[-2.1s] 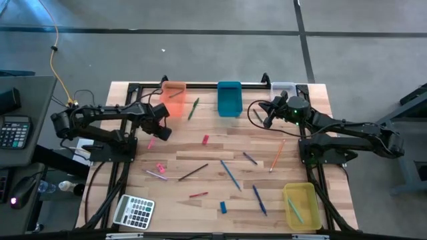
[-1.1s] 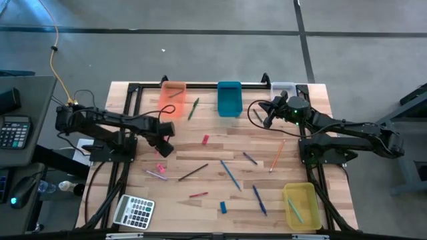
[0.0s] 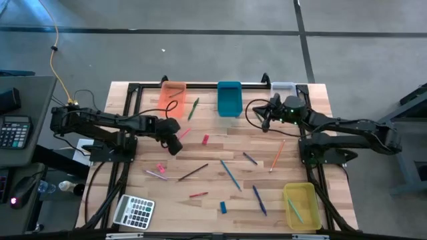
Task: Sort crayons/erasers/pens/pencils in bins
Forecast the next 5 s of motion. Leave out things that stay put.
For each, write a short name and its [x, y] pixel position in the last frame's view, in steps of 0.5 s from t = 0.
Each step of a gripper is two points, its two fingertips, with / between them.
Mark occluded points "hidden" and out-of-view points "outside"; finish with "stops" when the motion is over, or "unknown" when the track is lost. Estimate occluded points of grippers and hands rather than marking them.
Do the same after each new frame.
pink pencil: [179, 137] [195, 131] [194, 115] [197, 117] [198, 116] [199, 116] [200, 120] [201, 125] [202, 130] [202, 137] [203, 141]
robot's left gripper: [178, 140]/[178, 140] [194, 132]/[194, 132] [194, 129]/[194, 129] [190, 128]/[190, 128] [191, 126]/[193, 128] [193, 125]/[196, 128] [193, 129]/[193, 129] [192, 134]/[193, 134] [188, 139]/[189, 139] [190, 144]/[190, 145] [194, 145]/[194, 145]
robot's right gripper: [252, 109]/[252, 109] [235, 118]/[235, 118] [214, 123]/[215, 120] [213, 126]/[213, 122] [218, 119]/[218, 118] [218, 120]/[218, 119] [219, 120]/[219, 119] [220, 122]/[220, 121] [219, 131]/[219, 130] [220, 136]/[221, 131] [221, 140]/[221, 135]

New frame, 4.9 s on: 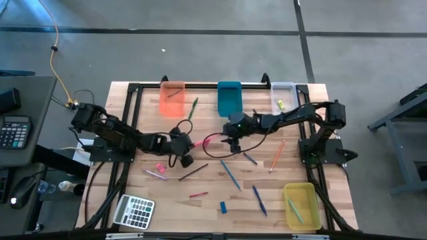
pink pencil: [202, 141] [207, 138] [211, 134] [215, 129] [216, 124] [217, 119] [223, 111] [230, 103] [233, 101] [230, 103] [228, 103]
robot's left gripper: [194, 145]/[194, 145] [196, 145]/[196, 145] [199, 142]/[199, 142] [203, 138]/[204, 138] [203, 137]/[204, 138] [201, 135]/[203, 138] [193, 130]/[193, 130] [191, 123]/[191, 124] stops
robot's right gripper: [221, 141]/[221, 135] [226, 145]/[226, 138] [222, 135]/[223, 132] [215, 125]/[217, 122] [216, 122]/[216, 122] [219, 113]/[219, 113] [229, 88]/[229, 88] [228, 92]/[228, 91] [227, 99]/[227, 99] [226, 98]/[227, 96] [230, 92]/[230, 91]

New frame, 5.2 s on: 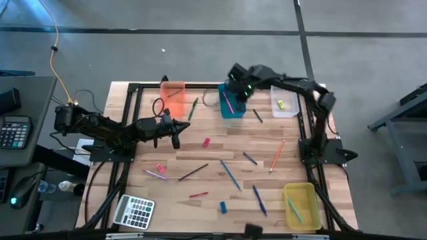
robot's right gripper: [238, 103]/[238, 102] [235, 121]/[235, 121] [228, 116]/[228, 116] [225, 113]/[225, 113] [217, 118]/[217, 118] [225, 131]/[225, 131] [244, 149]/[245, 149] [251, 159]/[254, 156] [252, 162]/[255, 158] [254, 163]/[256, 161] [256, 162]/[257, 161]

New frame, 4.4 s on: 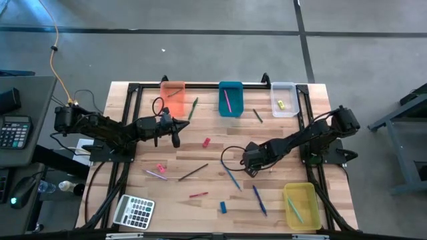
dark blue crayon: hidden hidden hidden [223, 122] [215, 123] [212, 123] [212, 121] [208, 114] [190, 96] [180, 95] [173, 97]
robot's left gripper: [190, 123]/[190, 123] [190, 122]/[190, 122] [187, 115]/[187, 115] [190, 118]/[190, 120] [201, 117]/[201, 123] [211, 117]/[211, 124] [213, 120]/[213, 123] [210, 114]/[210, 114] [191, 96]/[191, 97] [176, 90]/[176, 90] [177, 93]/[177, 94]
robot's right gripper: [253, 164]/[255, 161] [257, 162]/[257, 161] [254, 148]/[254, 147] [233, 129]/[233, 128] [214, 125]/[214, 125] [213, 125]/[213, 124] [213, 124]/[213, 123] [212, 122]/[212, 115] [213, 119]/[214, 112] [215, 118]/[215, 117] [215, 118]/[215, 118]

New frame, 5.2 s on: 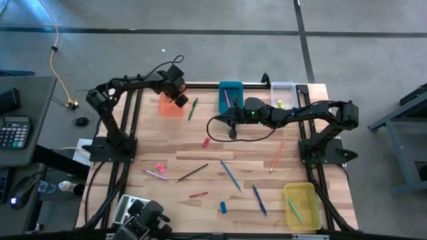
light blue pencil: [231, 175] [231, 175] [231, 175] [231, 175] [231, 175] [231, 175] [231, 175] [231, 175] [231, 175] [229, 168] [222, 154]
robot's left gripper: [176, 95]/[177, 96] [175, 87]/[177, 90] [192, 95]/[193, 96] [188, 112]/[188, 112] [186, 113]/[186, 114] stops
robot's right gripper: [215, 118]/[215, 118] [216, 116]/[216, 116] [220, 116]/[220, 116] [223, 129]/[223, 129] [225, 140]/[225, 140] [232, 158]/[234, 157] [230, 174]/[234, 170] [229, 177]/[233, 173] [230, 175]/[232, 174] [231, 173]/[231, 173] [220, 159]/[221, 159]

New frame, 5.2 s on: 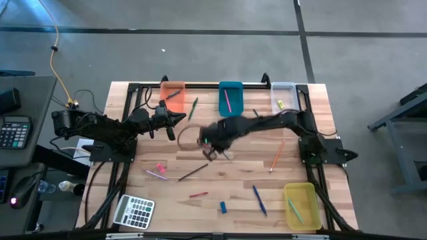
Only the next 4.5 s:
light blue pencil: [220, 149] [227, 93] [232, 97] [232, 99] [231, 100] stops
robot's left gripper: [186, 115]/[186, 115] [186, 115]/[186, 115] [186, 115]/[186, 115] [186, 115]/[186, 115] [186, 115]/[186, 115] [186, 115]/[186, 115] [186, 115]/[186, 115] [191, 123]/[191, 123] [192, 153]/[192, 153] [188, 182]/[188, 183]
robot's right gripper: [219, 147]/[219, 146] [225, 100]/[225, 100] [229, 95]/[230, 95] [229, 99]/[230, 99] [229, 98]/[230, 97] [226, 93]/[229, 91] [220, 93]/[220, 92] [225, 116]/[225, 116] [236, 116]/[236, 116] [235, 137]/[235, 137]

